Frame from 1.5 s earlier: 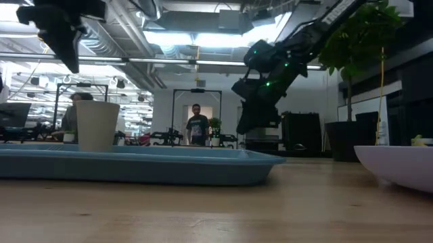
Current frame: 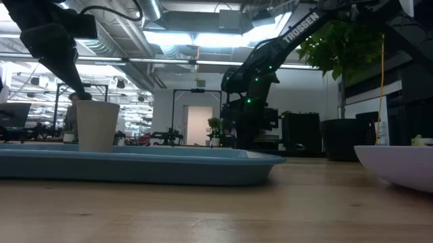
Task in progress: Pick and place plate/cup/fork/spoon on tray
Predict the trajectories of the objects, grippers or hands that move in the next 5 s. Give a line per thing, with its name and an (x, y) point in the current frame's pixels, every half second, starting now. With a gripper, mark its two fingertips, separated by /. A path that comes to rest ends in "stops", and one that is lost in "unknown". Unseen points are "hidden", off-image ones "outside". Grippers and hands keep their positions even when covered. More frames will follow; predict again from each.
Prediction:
metal spoon: hidden hidden hidden hidden hidden hidden (192, 81) (152, 66) (99, 109) (55, 126) (51, 138)
robot's left gripper: (84, 92)/(84, 92) (84, 92)/(84, 92) (84, 92)/(84, 92) (84, 92)/(84, 92) (85, 91)/(85, 91) (83, 92)/(83, 92) (80, 89)/(80, 89) (52, 78)/(52, 78) outside outside outside
robot's right gripper: (238, 154)/(241, 155) (237, 155)/(240, 156) (238, 159)/(241, 159) (244, 165)/(247, 165) (245, 165)/(245, 165) (229, 129)/(229, 129) (204, 101)/(204, 101) (152, 75)/(152, 75) (105, 103)/(105, 103) (63, 115)/(63, 115) (67, 132)/(68, 132)

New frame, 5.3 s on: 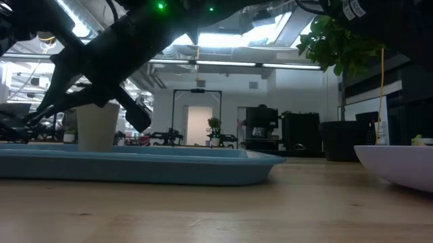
metal spoon: (28, 122) (31, 125) (26, 110) (40, 124) (67, 145) (85, 155) stops
robot's right gripper: (44, 113)/(46, 114) (44, 113)/(47, 116) (34, 94)/(37, 97) (60, 126)/(64, 129) (56, 124)/(71, 134) outside outside outside outside (320, 15)/(324, 12) (334, 122)/(340, 128)

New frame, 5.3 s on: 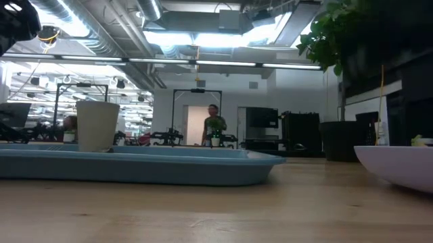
robot's left gripper: outside (27, 8)/(25, 6) (55, 4)/(54, 3) (98, 12)/(98, 12) (118, 17)/(118, 17) outside (131, 66)/(131, 66) (130, 77)/(130, 77) (92, 118)/(92, 118) (86, 143)/(89, 143) (86, 143)/(89, 143)
robot's right gripper: (344, 37)/(331, 53) (375, 14)/(352, 29) (358, 47)/(346, 54) (351, 51)/(342, 56) (344, 55)/(337, 60) (344, 55)/(337, 60) (344, 60)/(337, 64) stops

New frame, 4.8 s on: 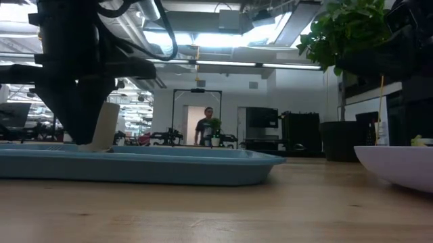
metal spoon: (85, 155) (85, 155) (85, 155) (85, 155) (85, 155) (85, 155) (85, 155) (85, 155) (85, 155) (79, 154) (49, 153)
robot's left gripper: (85, 143)/(88, 143) (92, 141)/(96, 141) (69, 144)/(74, 144) (70, 142)/(86, 142) (76, 142)/(94, 141) (97, 140)/(113, 139) (83, 141)/(99, 142) (69, 154)/(85, 156) (66, 158)/(82, 160) (78, 161)/(80, 161) (33, 162)/(33, 162)

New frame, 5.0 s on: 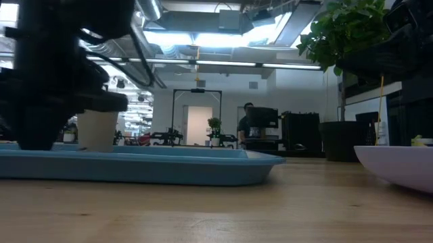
metal spoon: (49, 153) (23, 136) (29, 140) (44, 148) (53, 153) (52, 153) (52, 153) (51, 153) (47, 153) (42, 153) (41, 153)
robot's left gripper: (33, 162)/(33, 162) outside (8, 130)/(8, 130) (18, 137)/(18, 137) (80, 141)/(80, 141) (75, 153)/(75, 153) (63, 145)/(63, 145) (80, 147)/(80, 147) (62, 152)/(62, 152) (69, 146)/(69, 146) (25, 125)/(25, 125)

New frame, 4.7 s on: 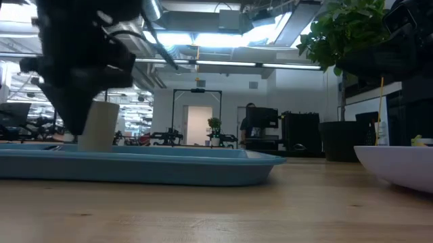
robot's left gripper: (78, 133)/(78, 133) outside outside outside outside outside outside (7, 129)/(7, 129) (37, 130)/(37, 130) (54, 131)/(54, 131) (51, 136)/(51, 136)
robot's right gripper: (345, 60)/(337, 65) (345, 60)/(337, 66) (344, 49)/(337, 56) (344, 49)/(337, 56) (344, 49)/(337, 57) (344, 49)/(337, 56) (344, 49)/(337, 57) (344, 49)/(337, 57) (344, 50)/(337, 57) (349, 47)/(340, 55) (348, 46)/(340, 55)

